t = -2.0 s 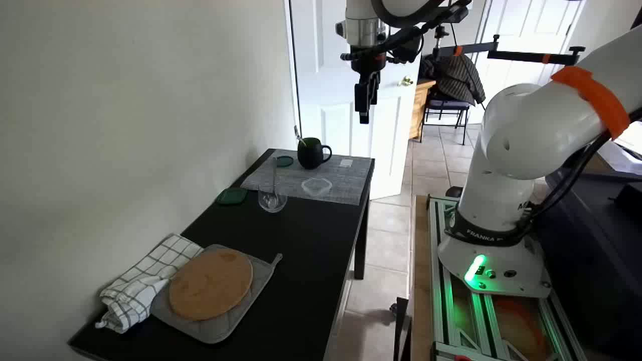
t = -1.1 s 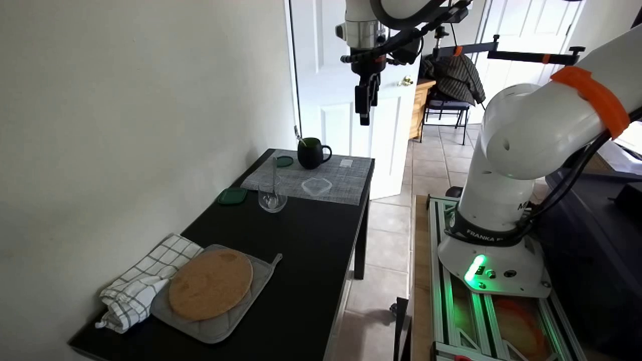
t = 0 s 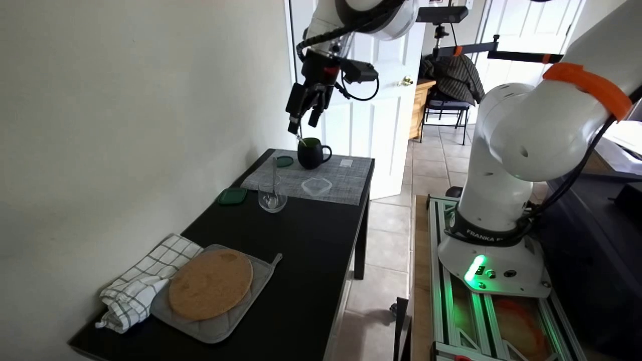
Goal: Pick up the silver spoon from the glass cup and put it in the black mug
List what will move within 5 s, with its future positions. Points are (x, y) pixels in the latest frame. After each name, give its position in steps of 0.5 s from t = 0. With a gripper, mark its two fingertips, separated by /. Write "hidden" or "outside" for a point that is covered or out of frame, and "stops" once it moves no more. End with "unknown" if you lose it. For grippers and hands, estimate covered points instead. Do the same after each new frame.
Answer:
silver spoon: (275, 186) (275, 186) (275, 186) (275, 186) (275, 186) (275, 186) (273, 186) (272, 185) (274, 184) (281, 179) (285, 165)
gripper: (310, 127)/(292, 134) (296, 155)/(281, 166) (292, 155)/(278, 166) (290, 150)/(279, 157) (287, 152)/(276, 159) (282, 157)/(272, 165) (276, 164)/(268, 169) (273, 161)/(266, 167) (269, 164)/(268, 165) (275, 160)/(274, 161) (277, 154)/(276, 155)

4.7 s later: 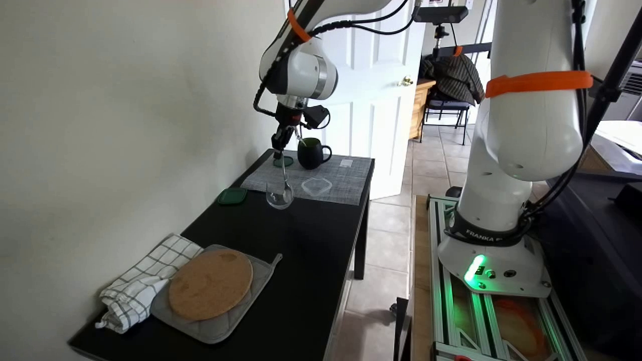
silver spoon: (285, 176) (284, 156) (284, 135) (283, 122) (291, 118) (307, 117) (311, 119) (308, 122) (311, 131) (312, 138) (311, 144)
gripper: (278, 158)/(277, 159) (274, 147)/(273, 148) (270, 116)/(269, 117) (279, 99)/(278, 99) (287, 95)/(286, 96) (304, 94)/(303, 95) (308, 102)/(307, 103) (305, 103)/(304, 103) (308, 113)/(307, 113) (305, 117)/(304, 117) (307, 127)/(306, 128)

